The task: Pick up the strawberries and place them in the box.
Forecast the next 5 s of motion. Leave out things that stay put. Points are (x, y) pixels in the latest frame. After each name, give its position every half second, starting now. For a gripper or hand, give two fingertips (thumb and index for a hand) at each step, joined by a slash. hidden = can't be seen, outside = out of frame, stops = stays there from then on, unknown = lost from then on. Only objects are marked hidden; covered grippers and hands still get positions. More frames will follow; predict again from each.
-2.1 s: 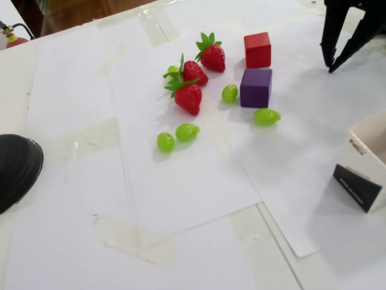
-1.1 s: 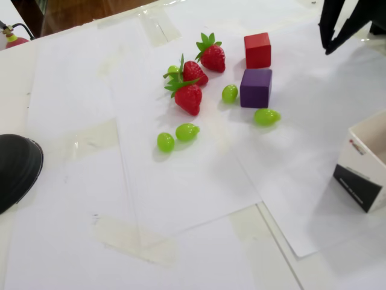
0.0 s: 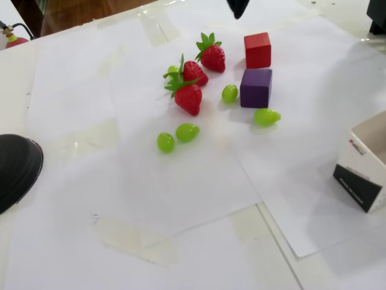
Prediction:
red strawberry with green leaves: (212, 56) (212, 56) (212, 56) (213, 56) (218, 60) (214, 61) (212, 63) (211, 66) (209, 70) (207, 71) (205, 73)
red strawberry with green leaves: (192, 72) (192, 72) (192, 72) (192, 72) (192, 72) (192, 72) (192, 72) (187, 75) (181, 79) stops
black robot gripper: (234, 13)/(237, 19) (216, 26)/(232, 39) (197, 39)/(227, 59) (205, 48)/(232, 67) (213, 52)/(236, 71) (206, 54)/(228, 75) (203, 58)/(225, 81) (206, 59)/(229, 81) (207, 59)/(231, 81) (195, 61)/(221, 86) (196, 67)/(215, 88)

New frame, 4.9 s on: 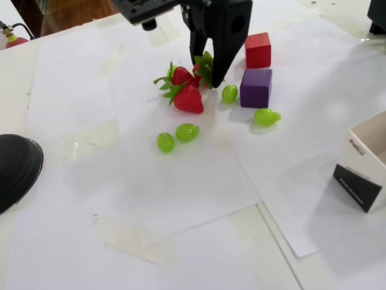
red strawberry with green leaves: (206, 72) (202, 76) (203, 49) (279, 14) hidden hidden (379, 143) stops
red strawberry with green leaves: (181, 79) (172, 82) (174, 81) (174, 81) (174, 81) (174, 81) (174, 81) (174, 81) (174, 81) (172, 80) (171, 77)
black robot gripper: (196, 66)/(215, 88) (198, 69)/(214, 89) (196, 42)/(216, 62) (258, 16)/(298, 29) outside outside (344, 108)/(385, 121) (274, 79)/(340, 92) (173, 50)/(209, 74) (174, 81)/(205, 105) (175, 87)/(204, 111)

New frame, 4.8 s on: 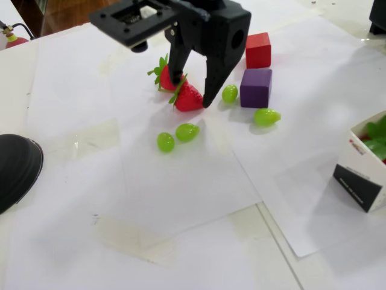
red strawberry with green leaves: (379, 143) (379, 143) (379, 143) (379, 143) (379, 143) (376, 144) (365, 152) (364, 160) stops
red strawberry with green leaves: (188, 97) (186, 97) (201, 71) (217, 44) (260, 36) (383, 98) (375, 129) (374, 135) stops
white and black cardboard box: (369, 162) (369, 162) (369, 162) (369, 162) (369, 162) (367, 162) (360, 164) (361, 169) stops
black robot gripper: (176, 85)/(205, 108) (174, 90)/(201, 115) (186, 70)/(217, 91) (198, 51)/(233, 66) (238, 49)/(274, 61) (352, 110)/(385, 122) (339, 112)/(385, 124) (338, 54)/(385, 63) outside (199, 0)/(239, 10) (166, 50)/(197, 73)

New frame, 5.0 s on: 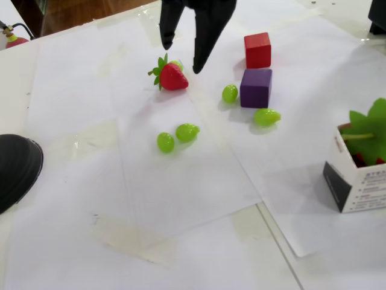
red strawberry with green leaves: (374, 135) (374, 135) (374, 135) (374, 135) (374, 135) (374, 136) (373, 139) (373, 149) (371, 153) (366, 149) (368, 153)
red strawberry with green leaves: (171, 76) (171, 76) (171, 76) (175, 64) (178, 51) (279, 65) (380, 101) (385, 131) stops
green grape: (176, 68) (176, 68) (176, 68) (195, 60) (215, 52) (236, 44) (249, 39) stops
white and black cardboard box: (361, 169) (361, 169) (361, 169) (361, 169) (361, 169) (361, 169) (361, 169) (362, 173) (361, 177) (359, 176) (359, 181)
black robot gripper: (166, 50)/(197, 73) (164, 58)/(191, 83) (162, 67)/(186, 94) (167, 56)/(193, 83) (172, 45)/(200, 72) (261, 66)/(295, 85) (363, 104)/(385, 116) (385, 127)/(385, 139) (379, 129)/(385, 141) (372, 125)/(385, 137) (362, 128)/(385, 141)

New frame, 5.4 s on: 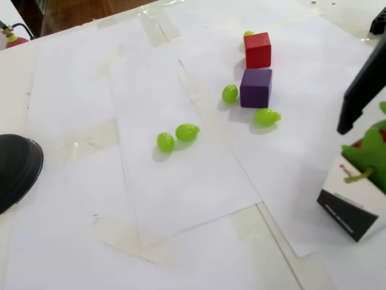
red strawberry with green leaves: (373, 160) hidden hidden hidden hidden hidden hidden hidden hidden hidden (379, 137)
white and black cardboard box: (361, 190) (373, 192) (375, 193) (375, 193) (375, 193) (375, 193) (375, 193) (375, 193) (375, 193) (375, 193) (372, 178)
black robot gripper: (342, 134)/(385, 148) (339, 89)/(385, 101) outside outside (317, 4)/(320, 10) (307, 19)/(310, 25) (300, 53)/(302, 59) (314, 63)/(316, 69) (320, 64)/(323, 70) (322, 64)/(325, 70) (323, 65)/(326, 71)
human hand: outside outside outside outside outside outside outside outside outside (322, 110)/(330, 163) (332, 99)/(348, 143)

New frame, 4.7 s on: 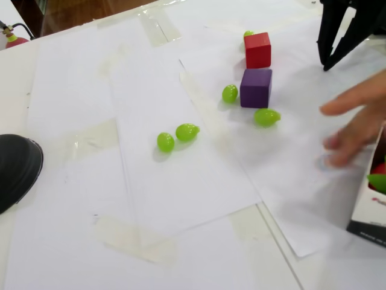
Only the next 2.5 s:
white and black cardboard box: (375, 193) (370, 167) stops
human hand: (322, 110)/(330, 163) (338, 92)/(361, 130) outside outside outside outside

